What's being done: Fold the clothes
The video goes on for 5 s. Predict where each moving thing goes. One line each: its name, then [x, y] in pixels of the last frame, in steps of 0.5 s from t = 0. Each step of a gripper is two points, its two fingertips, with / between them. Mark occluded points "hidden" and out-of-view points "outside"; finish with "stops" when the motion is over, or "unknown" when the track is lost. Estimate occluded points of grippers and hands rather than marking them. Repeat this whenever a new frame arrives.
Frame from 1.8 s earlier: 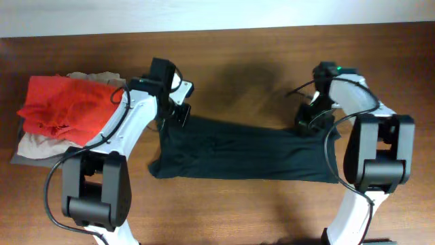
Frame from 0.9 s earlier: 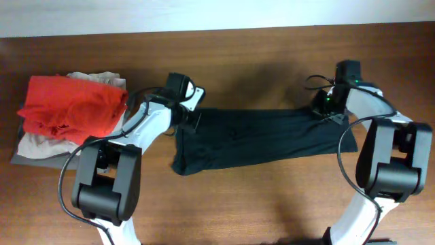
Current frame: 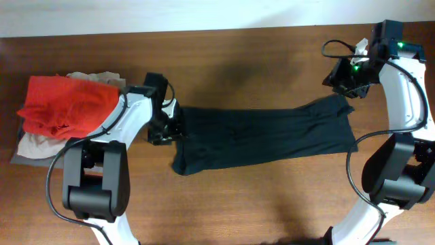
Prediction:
dark green garment: [261, 135] [261, 135] [261, 135] [262, 134] [262, 135] [246, 135] [240, 129] [257, 130] [262, 131] stops
robot's left gripper: [171, 142]/[186, 138] [176, 140]/[197, 128] [187, 147]/[204, 136] [197, 139]/[200, 137] [200, 140]/[200, 140] [173, 136]/[173, 136] [173, 110]/[173, 110] [219, 116]/[219, 116] [240, 129]/[242, 130] [226, 113]/[250, 122] [199, 95]/[209, 97]
robot's right gripper: [323, 83]/[332, 89] [322, 83]/[331, 88] [322, 83]/[330, 88] [322, 84]/[329, 89] [323, 85]/[329, 89] [337, 89]/[345, 94] [353, 92]/[360, 98] [349, 90]/[355, 96] [346, 90]/[353, 96] [337, 90]/[344, 97] [307, 92]/[310, 94]

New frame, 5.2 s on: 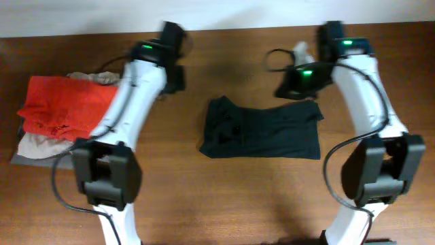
dark green garment: [260, 131] [260, 131] [259, 132] [260, 132] [261, 131] [277, 129] [281, 129] stops
robot's left gripper: [166, 88]/[167, 87] [146, 88]/[146, 88] [147, 88]/[150, 87] [149, 85]/[156, 84] [148, 88]/[155, 86] [148, 88]/[155, 86] [204, 91]/[205, 91] [241, 122]/[241, 122] [241, 124]/[241, 124] stops
robot's right gripper: [273, 94]/[273, 94] [216, 117]/[216, 117] [268, 118]/[268, 118] [228, 112]/[228, 112] [230, 122]/[230, 122] [268, 98]/[268, 98] [255, 113]/[255, 113] [259, 117]/[259, 117] [257, 117]/[258, 117] [254, 115]/[255, 115] [255, 121]/[255, 121]

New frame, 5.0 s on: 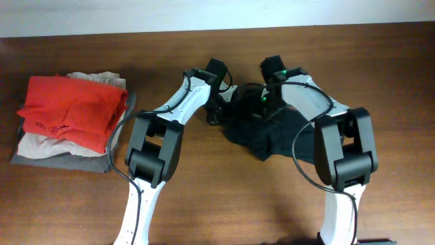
dark green garment: [281, 129] [281, 129] [281, 129] [281, 128] [284, 127] [285, 128] [287, 128] [287, 129] [250, 120] [246, 118] [246, 118]
robot's left gripper: [238, 126]/[238, 126] [238, 126]/[238, 126] [238, 126]/[238, 126] [238, 126]/[238, 126] [238, 126]/[238, 126] [239, 116]/[240, 116] [239, 98]/[243, 100] [249, 112]/[250, 113] [209, 117]/[209, 117] [206, 111]/[209, 112] [208, 111]/[211, 112]
robot's right gripper: [255, 121]/[255, 121] [289, 97]/[289, 97] [250, 107]/[250, 107] [251, 125]/[251, 125] [284, 106]/[284, 106] [295, 104]/[296, 104] [308, 100]/[309, 100] [315, 101]/[316, 102] [313, 101]/[318, 104] [302, 96]/[316, 102] [299, 103]/[312, 110]

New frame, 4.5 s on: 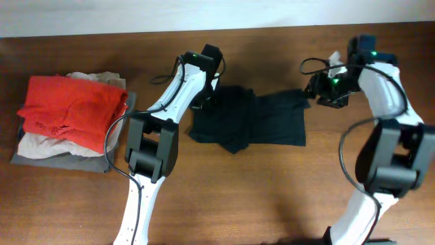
dark green garment: [246, 118] [246, 118] [246, 118] [246, 118] [246, 118] [246, 118] [246, 118] [246, 118] [257, 116] [265, 115] [266, 115]
robot's left gripper: [206, 111]/[209, 112] [208, 111]/[211, 112] [209, 112]/[212, 112] [209, 112]/[212, 112] [209, 112]/[212, 112] [209, 112]/[212, 112] [209, 112]/[212, 112] [209, 112]/[212, 112] [210, 96]/[218, 97] [176, 57]/[187, 57] [172, 51]/[183, 52]
robot's right gripper: [302, 96]/[316, 102] [299, 103]/[312, 110] [288, 113]/[298, 118] [288, 115]/[291, 117] [294, 105]/[312, 118] [293, 98]/[309, 109] [285, 108]/[295, 113] [289, 111]/[289, 111] [308, 98]/[308, 98] [289, 91]/[289, 91] [317, 91]/[335, 95]

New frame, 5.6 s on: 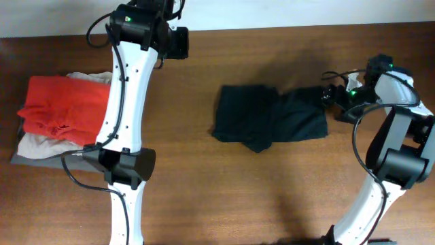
dark green garment: [268, 116] [268, 116] [272, 116] [265, 116] [257, 116] [255, 117] [255, 117] [255, 117] [255, 117] [255, 117] [251, 119]
robot's left gripper: [172, 49]/[184, 49] [172, 50]/[184, 50] [172, 49]/[184, 50] [135, 38]/[148, 37] [121, 33]/[135, 32] [121, 34]/[135, 33] stops
robot's right gripper: [314, 104]/[335, 118] [304, 113]/[312, 120] [318, 111]/[318, 111] [276, 102]/[276, 102] [230, 119]/[244, 110] [259, 105]/[264, 104] [253, 108]/[254, 108] [232, 106]/[232, 106] [252, 122]/[252, 122] [227, 137]/[227, 137] [264, 117]/[264, 117]

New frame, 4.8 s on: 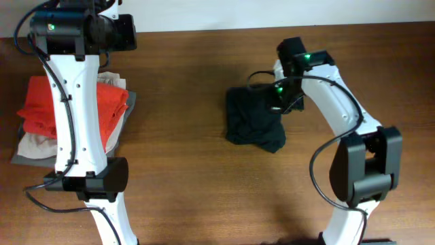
dark green garment: [255, 117] [244, 123] [239, 126] [239, 126] [239, 126] [240, 127] [247, 126] [226, 111] [196, 71] [158, 51] [97, 83]
robot's left gripper: [120, 37]/[136, 36] [120, 37]/[136, 36] [121, 41]/[137, 40] [177, 82]/[192, 84] [200, 117]/[219, 116] [218, 121]/[236, 118] [231, 125]/[231, 125] [211, 101]/[211, 101] [208, 90]/[209, 90] [135, 26]/[136, 26] [67, 77]/[68, 76]
robot's right gripper: [271, 111]/[271, 111] [224, 135]/[224, 135] [242, 115]/[244, 115] [264, 106]/[284, 115] [264, 108]/[264, 108] [257, 108]/[257, 108] [258, 108]/[258, 108] [284, 100]/[284, 100] stops

